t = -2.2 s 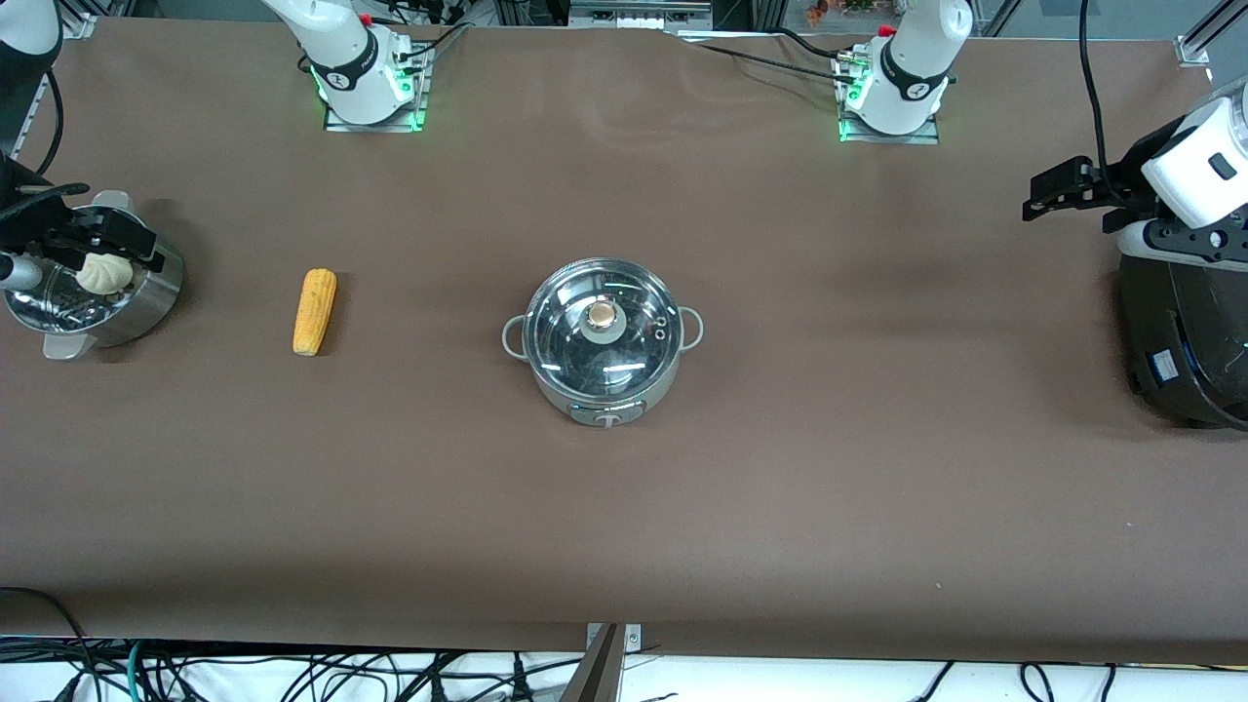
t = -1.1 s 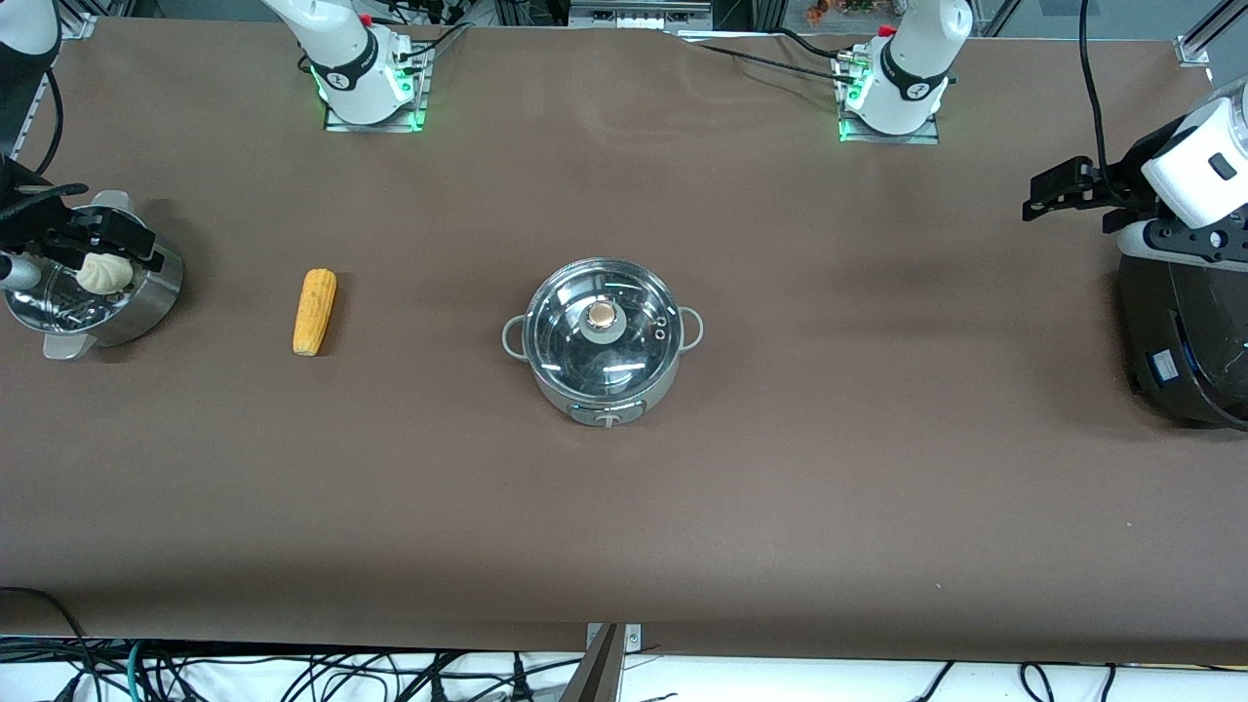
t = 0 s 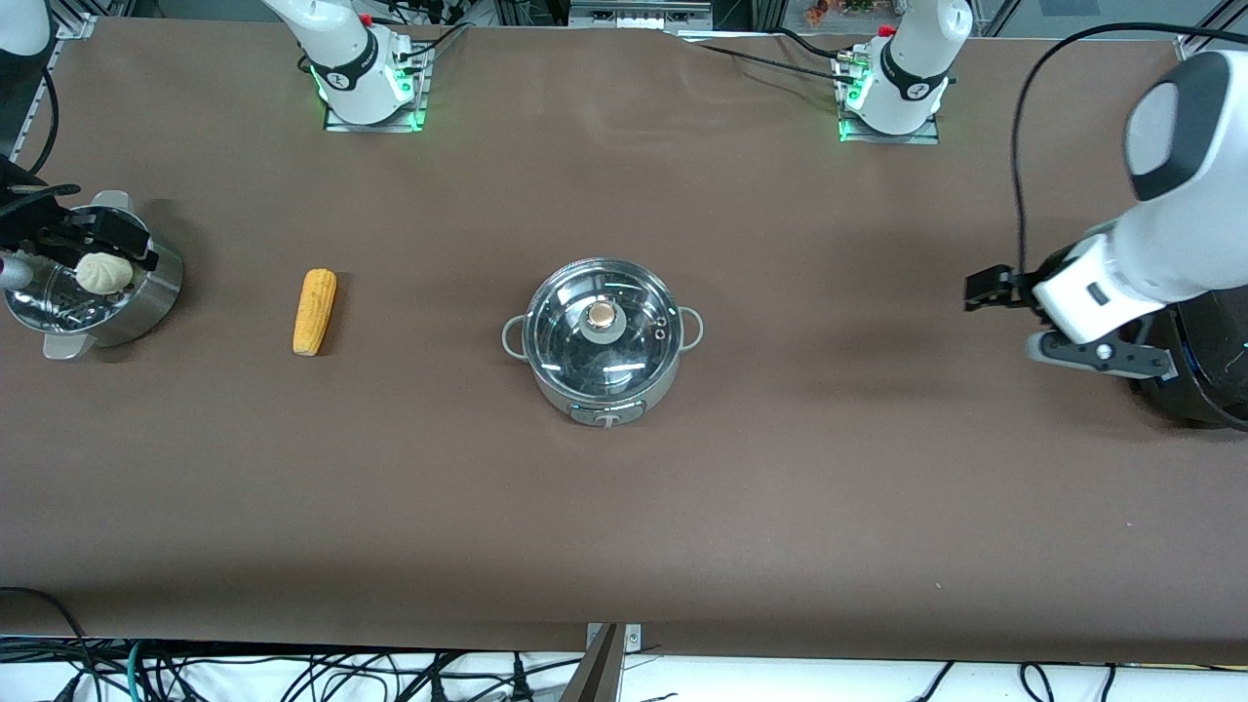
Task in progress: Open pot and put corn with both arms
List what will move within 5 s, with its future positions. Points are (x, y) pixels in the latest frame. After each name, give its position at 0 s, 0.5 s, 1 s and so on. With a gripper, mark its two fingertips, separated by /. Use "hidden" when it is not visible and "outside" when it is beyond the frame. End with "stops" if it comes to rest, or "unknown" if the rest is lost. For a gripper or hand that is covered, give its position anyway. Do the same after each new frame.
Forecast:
robot's left gripper: (965, 304)/(1035, 316) (829, 319)/(897, 314) (705, 312)/(771, 304) (625, 310)/(688, 299) (585, 308)/(645, 299) (569, 304)/(628, 295) (569, 313)/(628, 306) (573, 320)/(632, 313) stops
robot's right gripper: (80, 261)/(151, 264) (100, 275)/(168, 278) (155, 306)/(216, 309) (220, 321)/(273, 327) (271, 309)/(320, 315) (290, 307)/(336, 312) (306, 310)/(328, 312) stops

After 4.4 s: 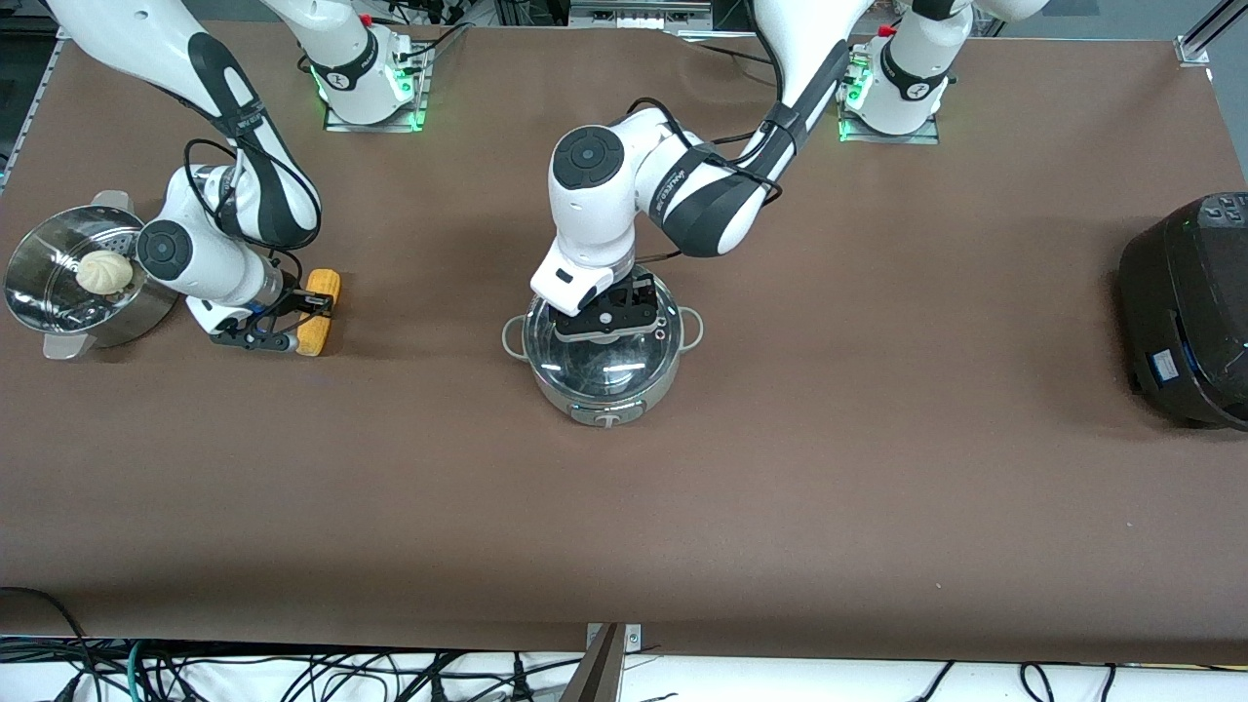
yellow corn cob: (318, 312) (318, 312) (318, 312) (318, 312) (318, 312) (312, 314) (297, 314) (345, 303) (460, 278) (554, 296) (589, 317)
glass pot lid with knob: (603, 328) (603, 328) (603, 328) (603, 328) (603, 328) (610, 331) (637, 336) (722, 350) (823, 353) (905, 362) (923, 374)
robot's left gripper: (575, 326)/(632, 320) (576, 326)/(630, 320) (580, 330)/(622, 326) (587, 332)/(617, 329) (587, 332)/(616, 329) (588, 327)/(618, 325) (615, 328)/(646, 328) (705, 346)/(738, 350) (808, 351)/(841, 357) (895, 364)/(928, 373) (921, 378)/(951, 386)
robot's right gripper: (309, 310)/(325, 312) (309, 310)/(325, 312) (309, 310)/(325, 312) (309, 310)/(325, 312) (309, 310)/(325, 312) (306, 313)/(322, 315) (286, 312)/(305, 314) (334, 299)/(354, 304) (449, 279)/(470, 283) (539, 294)/(559, 297) (572, 314)/(591, 316)

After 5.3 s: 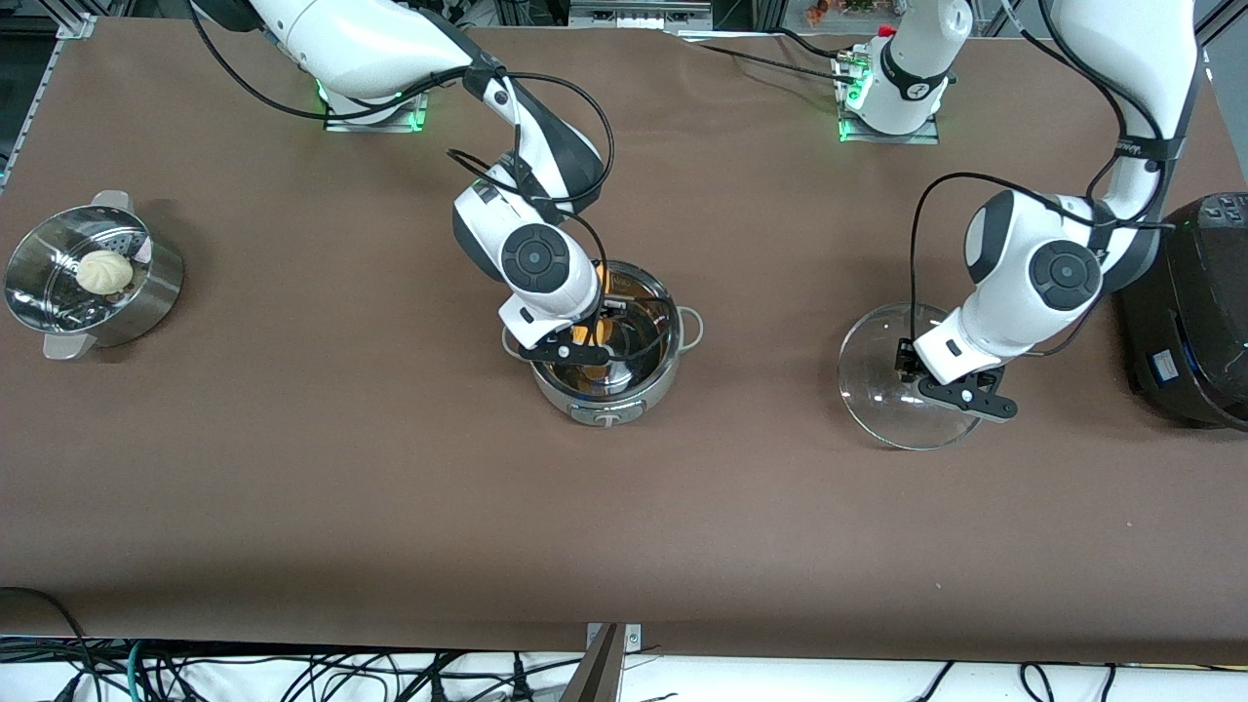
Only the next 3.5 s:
yellow corn cob: (595, 320) (593, 328) (592, 336) (588, 341) (581, 340) stops
robot's left gripper: (906, 377)/(934, 385) (909, 378)/(938, 385) (905, 373)/(958, 386) (953, 317)/(1016, 327) (1025, 259)/(1099, 269) (1078, 204)/(1157, 211) (1050, 195)/(1130, 201) (1047, 197)/(1126, 203)
robot's right gripper: (579, 313)/(597, 314) (580, 321)/(595, 323) (569, 317)/(612, 321) (546, 312)/(602, 318) (452, 309)/(516, 327) (323, 307)/(393, 325) (165, 286)/(235, 291) (121, 267)/(191, 272)

